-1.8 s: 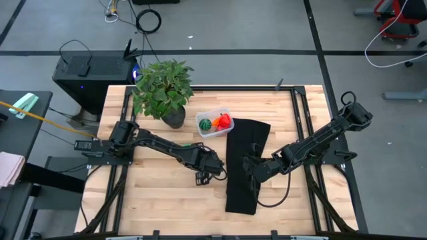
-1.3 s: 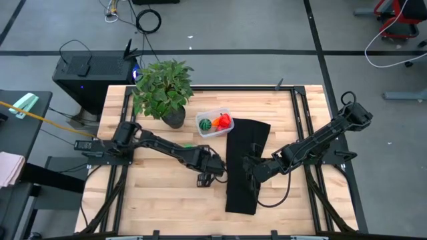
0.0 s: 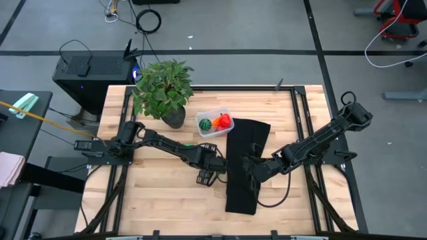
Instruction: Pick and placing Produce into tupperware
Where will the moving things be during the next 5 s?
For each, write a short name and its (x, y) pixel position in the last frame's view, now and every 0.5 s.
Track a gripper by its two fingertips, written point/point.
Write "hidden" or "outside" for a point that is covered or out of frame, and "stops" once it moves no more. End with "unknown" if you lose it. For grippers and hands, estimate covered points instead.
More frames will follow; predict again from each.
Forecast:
robot's left gripper: (214, 158)/(211, 169) (220, 159)/(215, 170) (221, 161)/(217, 171) (221, 159)/(217, 169) (224, 155)/(220, 165) (226, 141)/(222, 151) (220, 124)/(218, 135) (216, 121)/(217, 132) (207, 119)/(212, 129) (208, 120)/(213, 131) (217, 127)/(220, 138)
robot's right gripper: (239, 173)/(240, 163) (239, 173)/(240, 163) (239, 173)/(240, 163) (239, 173)/(240, 163) (239, 173)/(240, 163) (241, 178)/(241, 168) (243, 181)/(243, 171) stops

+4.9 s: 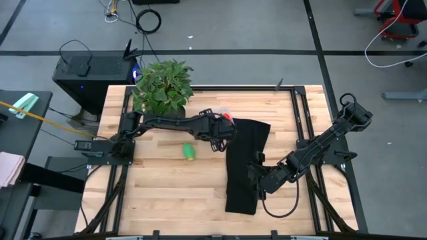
robot's left gripper: (213, 123)/(217, 134) (217, 152)/(218, 165) (202, 156)/(206, 165) (187, 156)/(193, 164) (186, 163)/(188, 172) (180, 155)/(188, 161) (190, 164)/(196, 169) (195, 164)/(201, 167) (194, 161)/(200, 164) (194, 158)/(200, 161) (194, 156)/(200, 159)
robot's right gripper: (243, 183)/(243, 172) (243, 183)/(243, 172) (243, 183)/(243, 172) (242, 182)/(243, 171) (242, 182)/(242, 171) (241, 182)/(242, 171) (238, 180)/(238, 169) stops

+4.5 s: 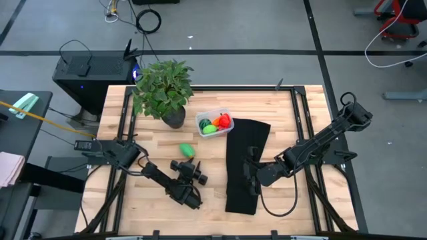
robot's left gripper: (194, 158)/(200, 161) (194, 156)/(200, 159) (196, 158)/(198, 159) (191, 160)/(191, 160) (198, 166)/(201, 167) (204, 161)/(211, 165) (196, 154)/(207, 157) (199, 164)/(209, 170) (196, 176)/(204, 185) (192, 182)/(199, 192) (187, 190)/(194, 201)
robot's right gripper: (237, 177)/(236, 166) (237, 177)/(236, 166) (237, 177)/(236, 166) (237, 178)/(236, 167) (236, 178)/(236, 167) (237, 179)/(236, 168) (236, 181)/(235, 170) (233, 181)/(232, 170) (211, 182)/(210, 172) (199, 178)/(198, 166) (195, 190)/(190, 178)

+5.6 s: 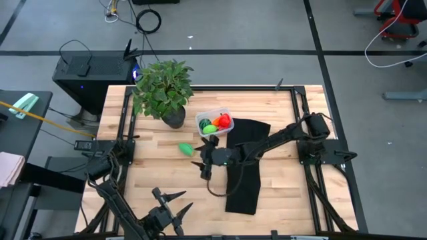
green toy corn with yellow tip: (187, 149) (187, 149) (187, 149) (187, 149) (187, 149) (187, 149) (186, 148) (185, 149) (179, 153) stops
robot's right gripper: (192, 161)/(195, 149) (182, 152)/(187, 141) (182, 145)/(187, 134) (182, 151)/(187, 141) (182, 156)/(187, 146) (184, 159)/(188, 149) (185, 156)/(190, 147) (186, 156)/(191, 146) (185, 160)/(190, 150) (180, 165)/(184, 155) (178, 163)/(181, 153)

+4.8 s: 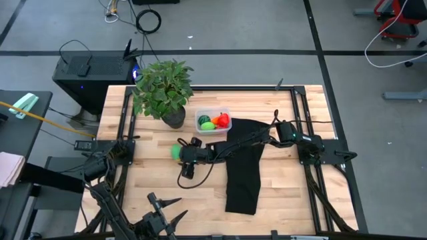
robot's left gripper: (181, 198)/(187, 210) (181, 198)/(187, 210) (181, 198)/(187, 210) (181, 198)/(187, 210) (181, 198)/(187, 210) (181, 198)/(187, 210) (181, 198)/(187, 210) (183, 191)/(189, 202) (184, 177)/(192, 186) (187, 156)/(193, 162) (166, 156)/(174, 160)
robot's right gripper: (179, 164)/(182, 153) (179, 169)/(180, 157) (178, 168)/(177, 156) (178, 160)/(178, 149) (177, 160)/(177, 148) (174, 158)/(176, 146) (173, 155)/(177, 143) (182, 168)/(182, 155) (218, 173)/(216, 160) (233, 171)/(234, 157) (235, 170)/(236, 156)

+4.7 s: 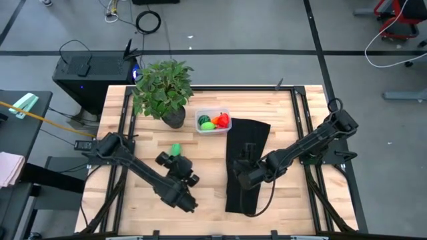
robot's left gripper: (180, 154)/(188, 160) (161, 155)/(169, 159) (168, 150)/(176, 154) (167, 147)/(176, 153) (168, 149)/(177, 154) (168, 148)/(176, 153) (164, 145)/(177, 151) (170, 149)/(182, 154) (169, 150)/(183, 156) stops

